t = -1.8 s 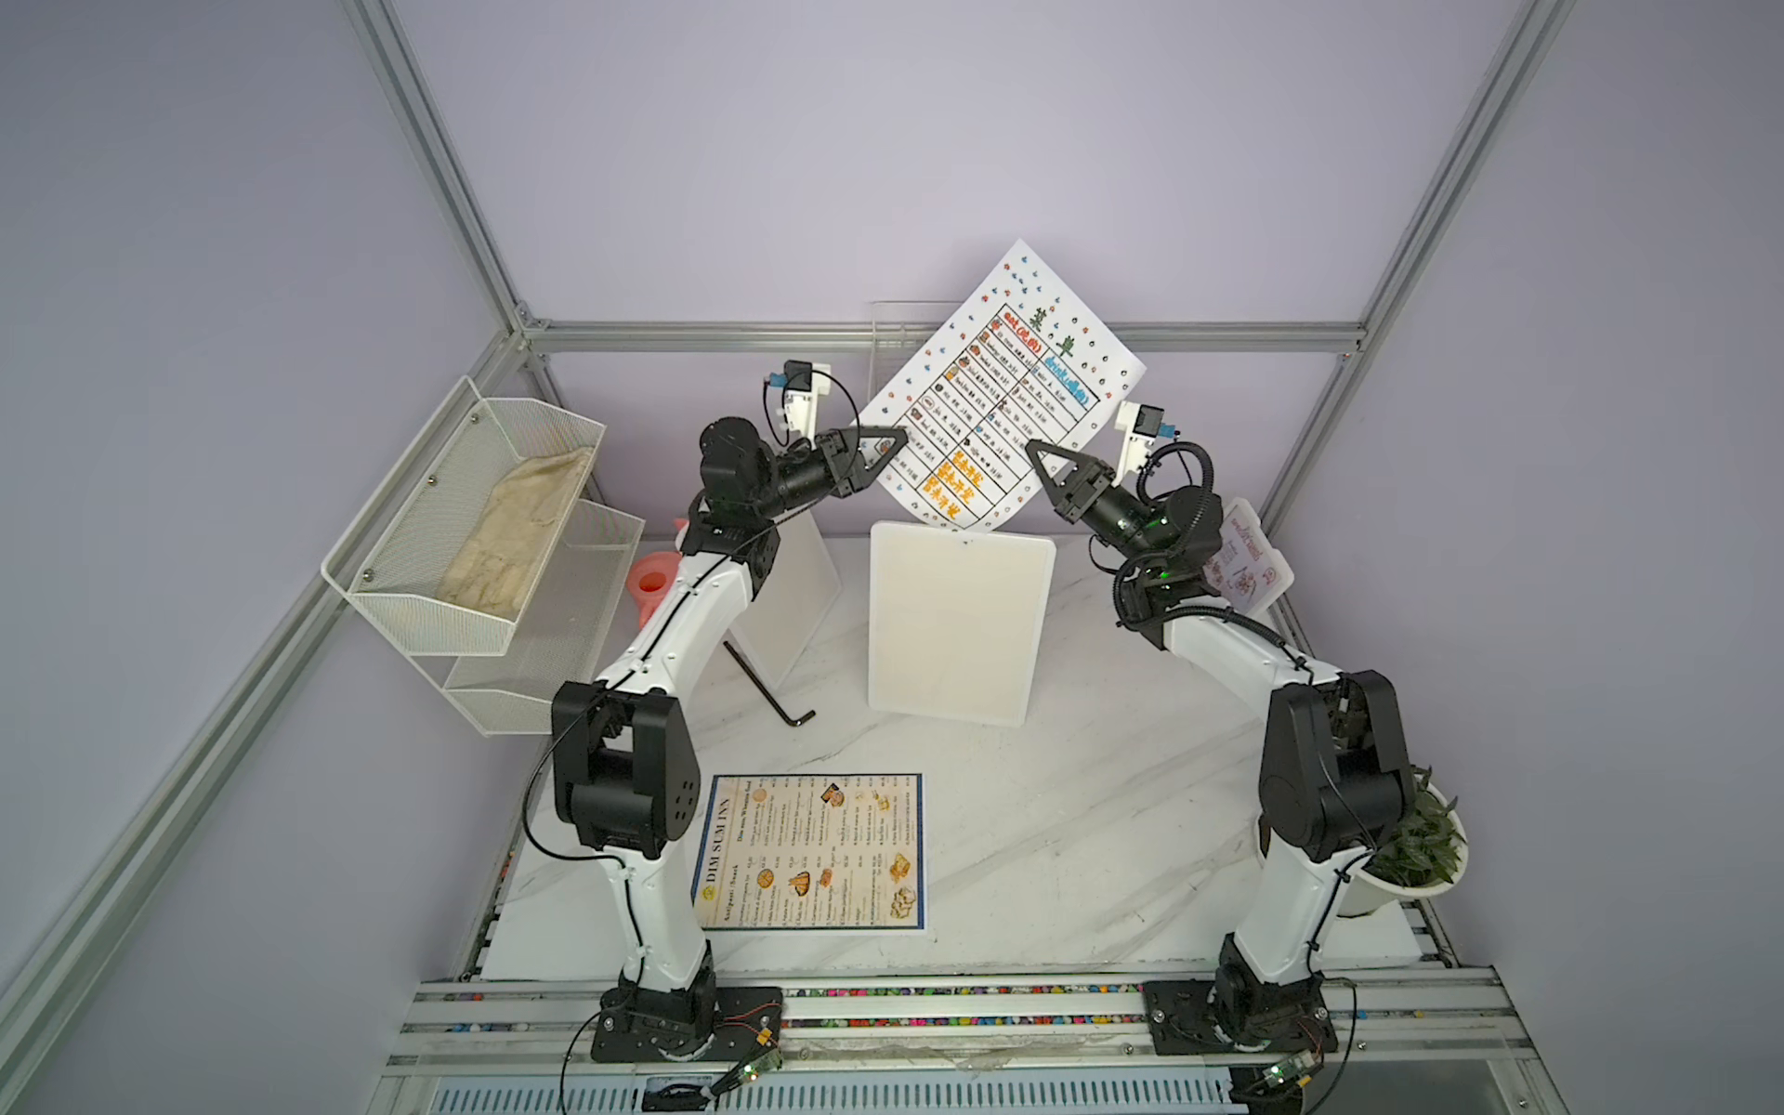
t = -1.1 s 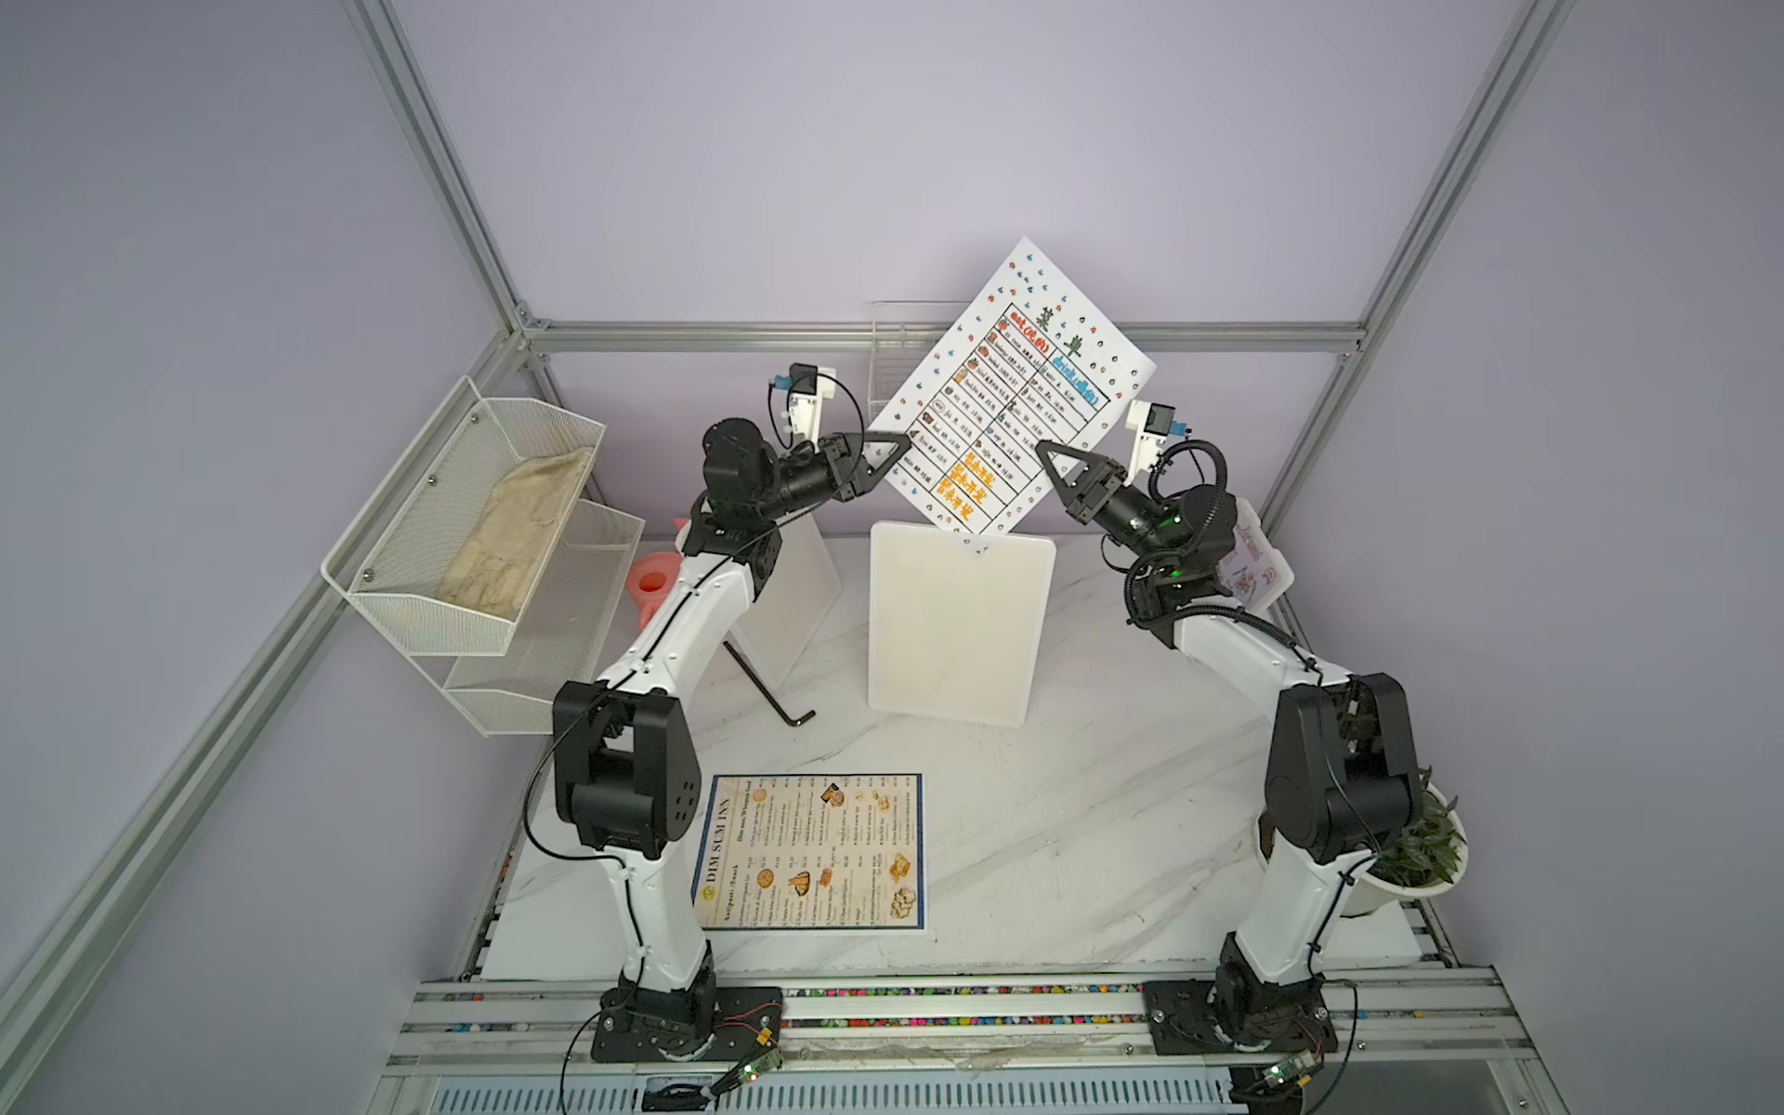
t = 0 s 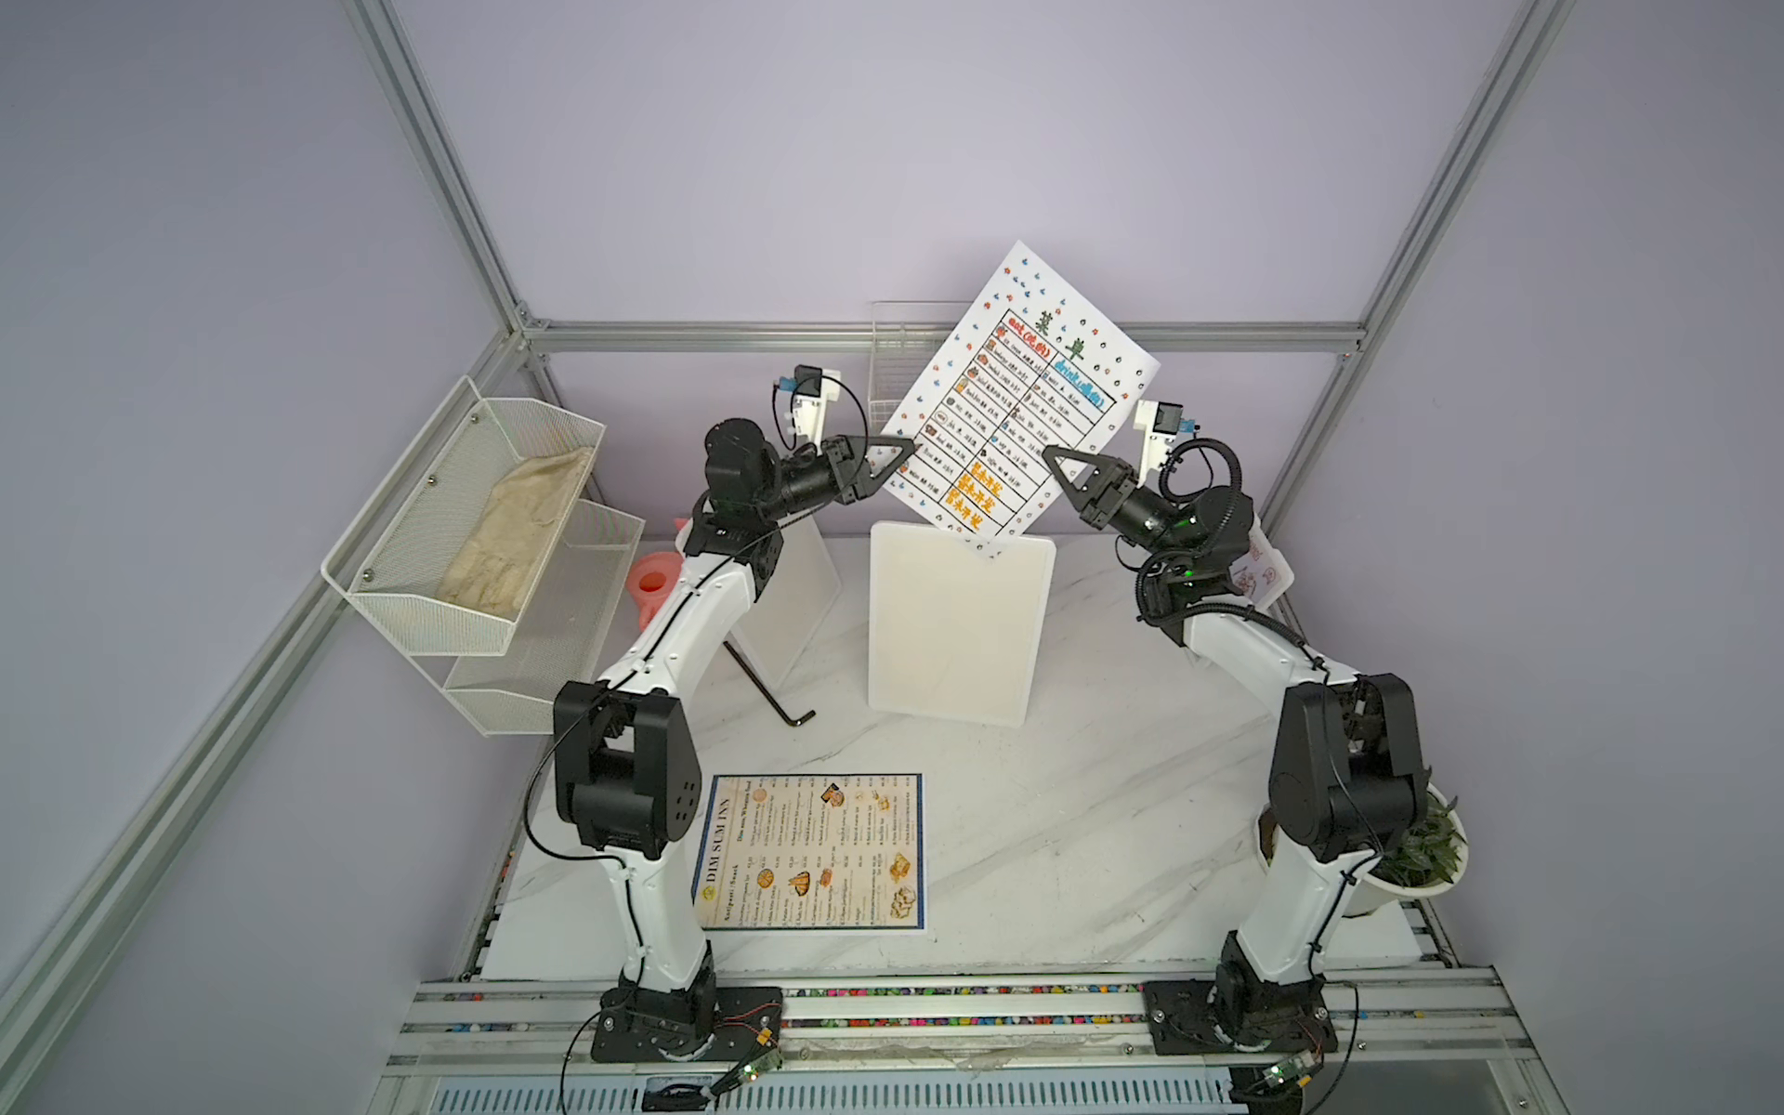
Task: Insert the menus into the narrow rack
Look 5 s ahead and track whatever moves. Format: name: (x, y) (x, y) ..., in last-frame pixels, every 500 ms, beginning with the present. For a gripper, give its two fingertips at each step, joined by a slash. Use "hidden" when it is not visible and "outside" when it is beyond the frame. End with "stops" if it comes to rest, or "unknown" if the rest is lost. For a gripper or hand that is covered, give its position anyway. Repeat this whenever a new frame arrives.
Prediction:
robot's left gripper: (903, 444)/(913, 445) (903, 454)/(915, 455) (912, 474)/(923, 474) stops

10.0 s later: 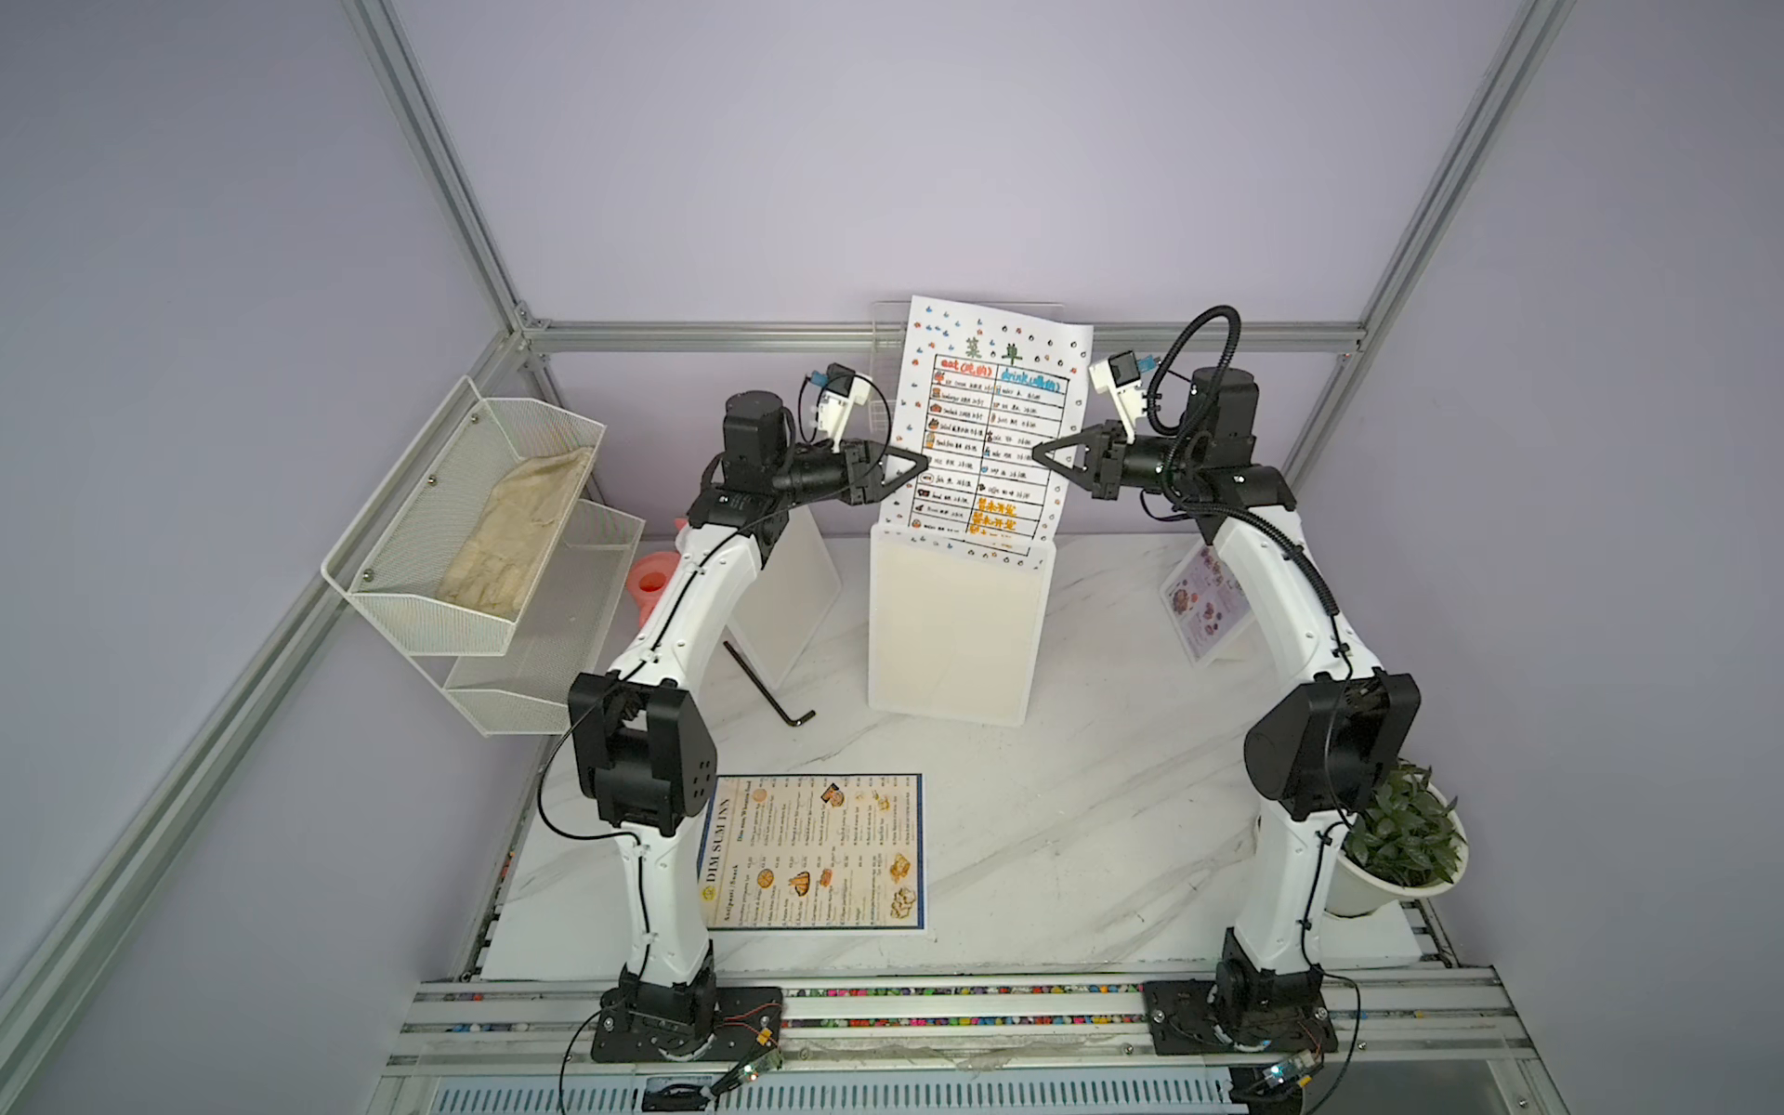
white polka-dot menu: (981, 438) (984, 431) (981, 440) (977, 454) (976, 466) (976, 475) (978, 474) (978, 466) (978, 468) (978, 483) (976, 496)
robot's right gripper: (1032, 453)/(1032, 452) (1034, 445)/(1034, 444) (1033, 447)/(1033, 447) (1026, 461)/(1026, 460) (1020, 483)/(1020, 482) (1021, 470)/(1022, 465) (1027, 444)/(1031, 438) (1035, 416)/(1038, 409) (1035, 416)/(1035, 415) (1030, 428)/(1030, 427) (1027, 442)/(1027, 442)

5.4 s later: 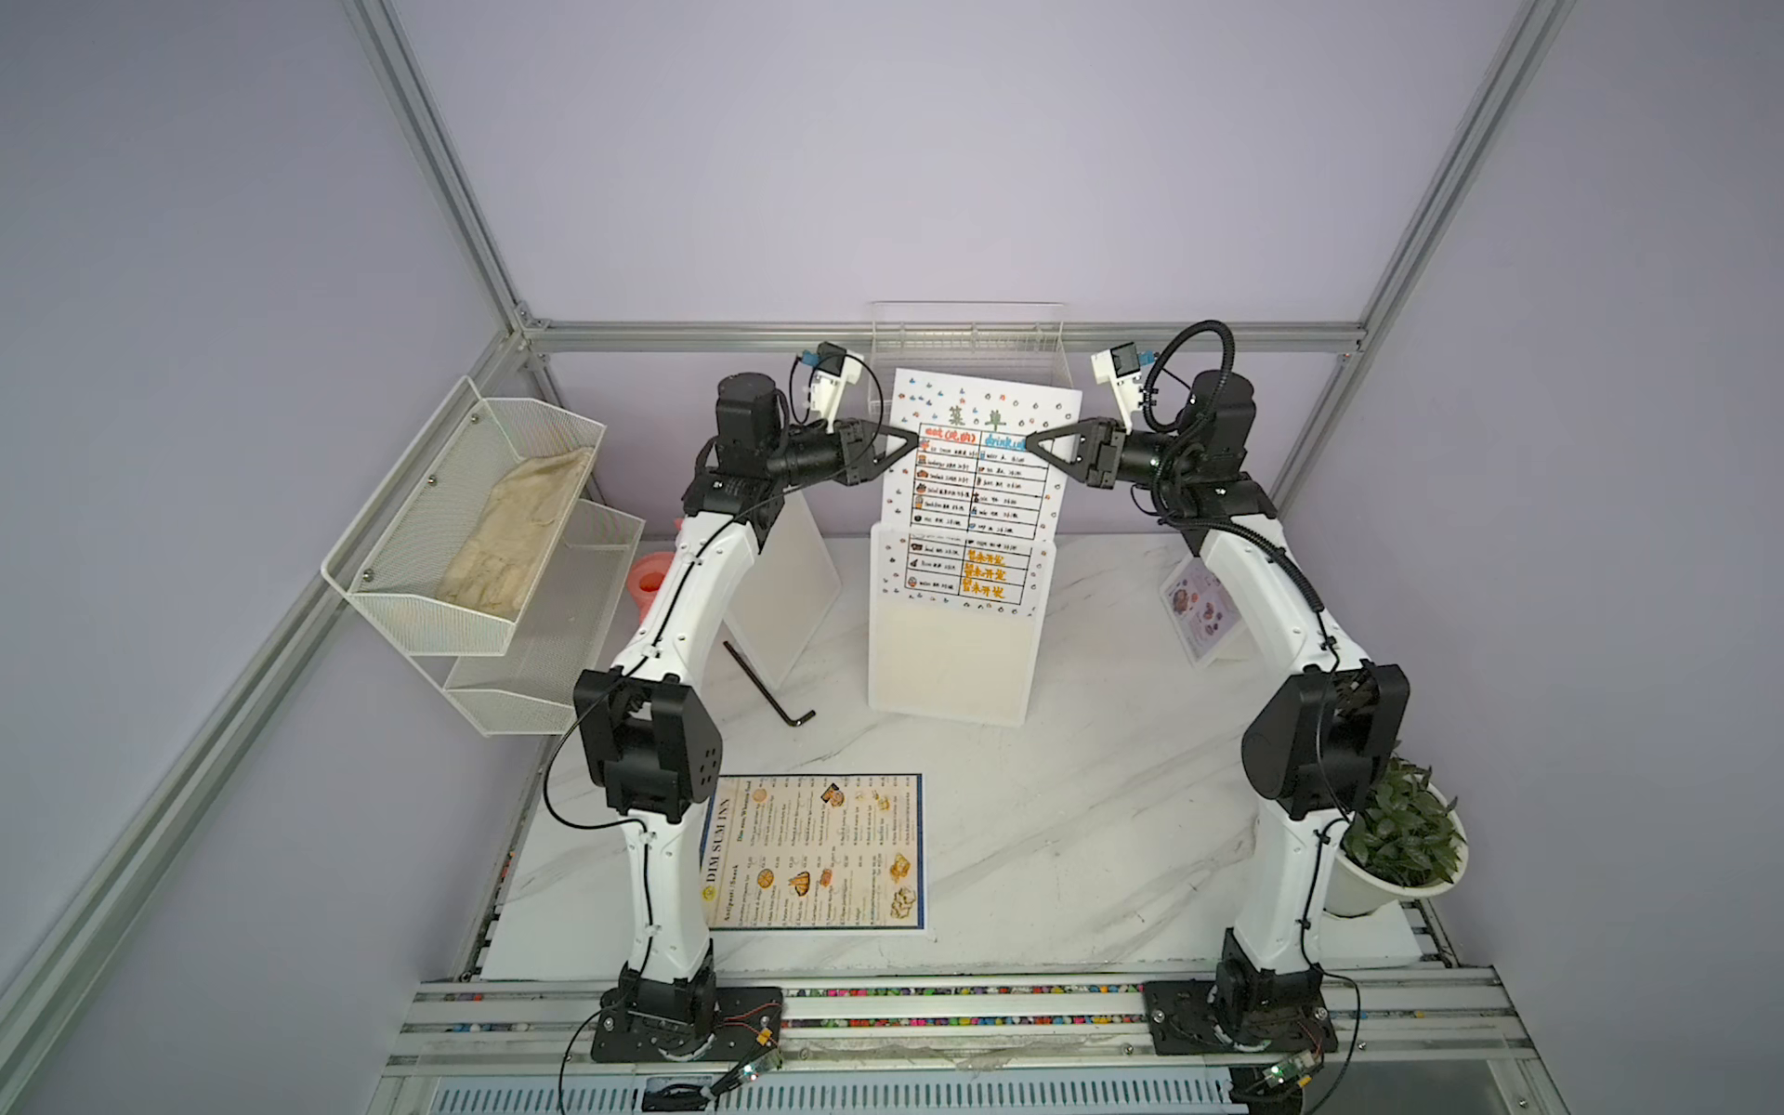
white polka-dot menu: (976, 496) (976, 496) (974, 508) (970, 530) (967, 535) (967, 535) (967, 535) (967, 537) (973, 516) (967, 538) (962, 555)
robot's left gripper: (911, 437)/(918, 438) (912, 437)/(917, 438) (908, 438)/(921, 440) (909, 440)/(920, 442) (911, 454)/(918, 455) (911, 454)/(917, 455) (907, 454)/(921, 455) (906, 451)/(920, 453) (906, 450)/(921, 453) (905, 457)/(920, 459) (905, 472)/(917, 474)
robot's right gripper: (1027, 442)/(1027, 440) (1030, 422)/(1030, 419) (1028, 427)/(1028, 426) (1018, 458)/(1018, 458) (1016, 463)/(1016, 462) (1019, 447)/(1019, 446) (1019, 448)/(1019, 448) (1016, 455)/(1016, 455) (1022, 430)/(1022, 430) (1016, 451)/(1016, 451) (1009, 471)/(1009, 471)

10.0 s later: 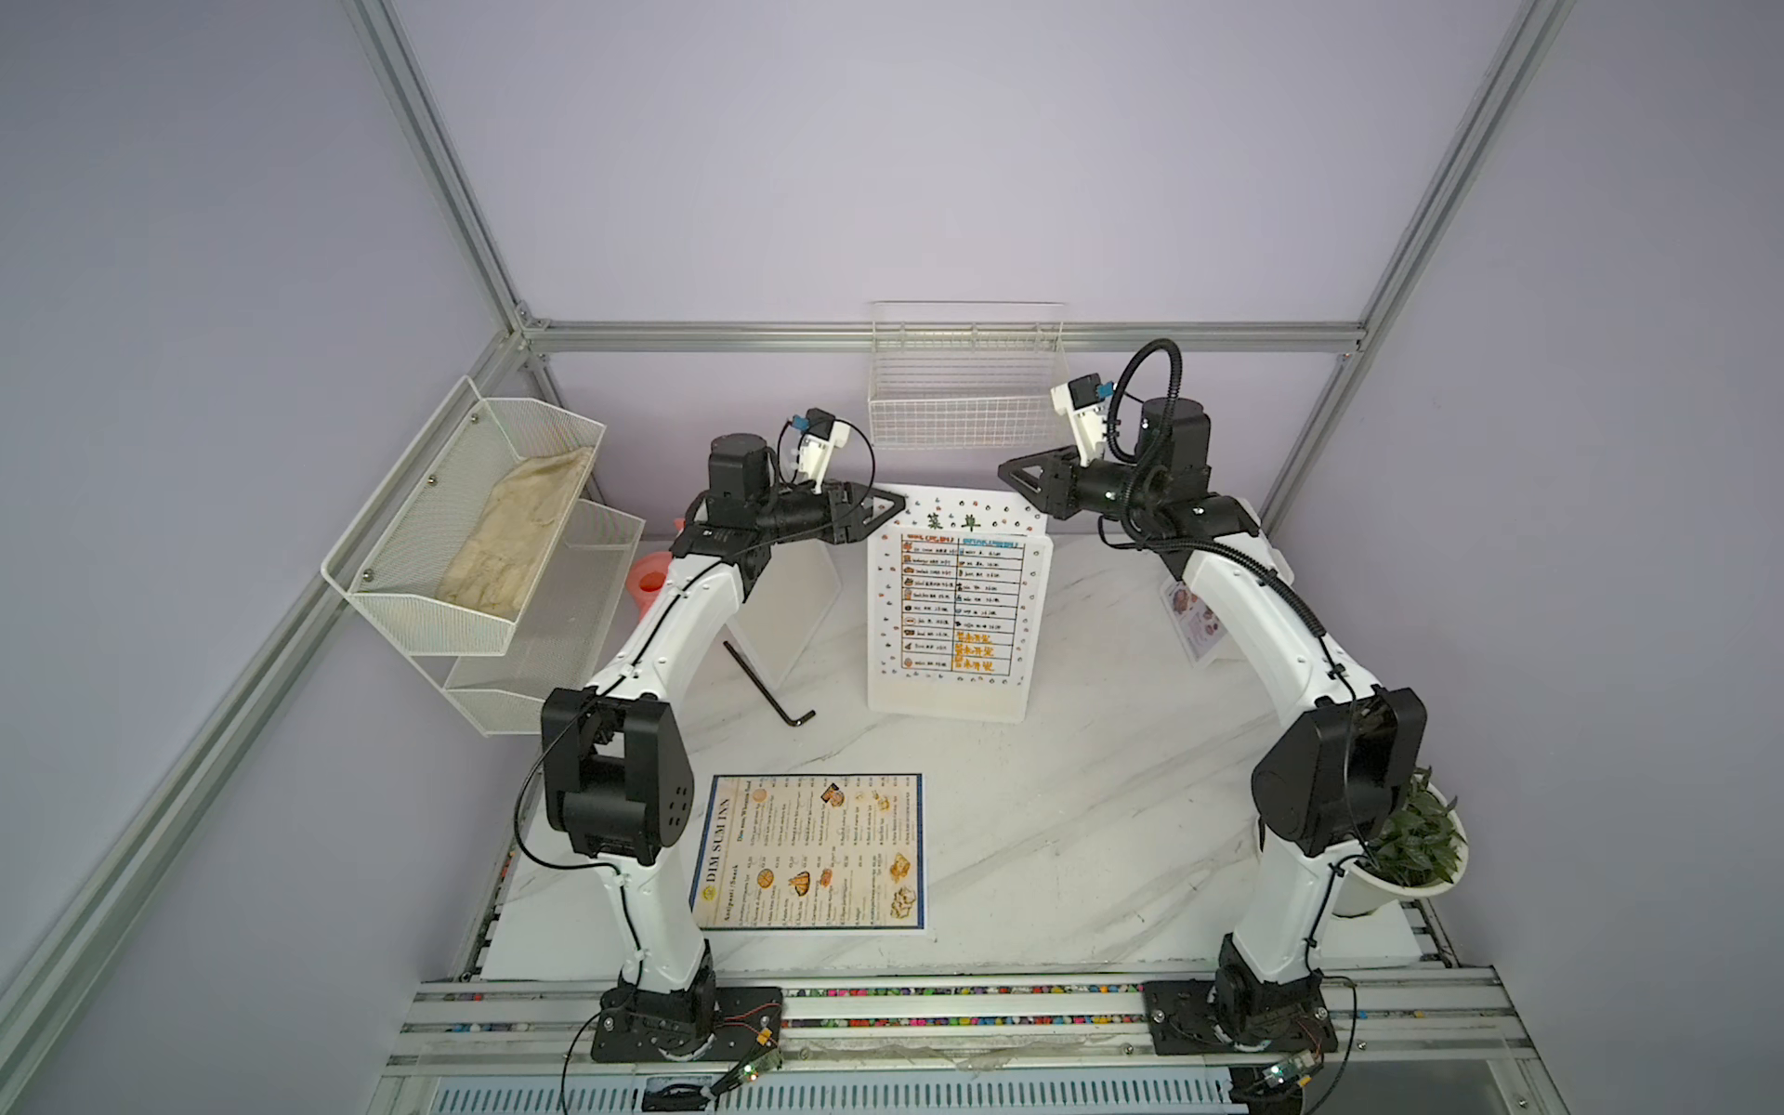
white polka-dot menu: (956, 585) (956, 588) (956, 594) (956, 602) (956, 608) stops
robot's left gripper: (888, 499)/(904, 501) (886, 489)/(904, 494) (887, 486)/(904, 491) (881, 493)/(905, 499) (876, 493)/(906, 499) (873, 499)/(903, 505) (863, 515)/(899, 521) (842, 545)/(888, 550) (837, 609)/(889, 609) (841, 621)/(884, 618) (852, 634)/(888, 630)
robot's right gripper: (998, 471)/(1008, 466) (978, 440)/(994, 435) (967, 481)/(983, 478) (955, 493)/(969, 489) (950, 504)/(965, 499) (949, 521)/(963, 516) (952, 522)/(973, 515) (960, 521)/(986, 513) (1073, 533)/(1110, 530) (1041, 573)/(1067, 564) (1029, 588)/(1043, 580)

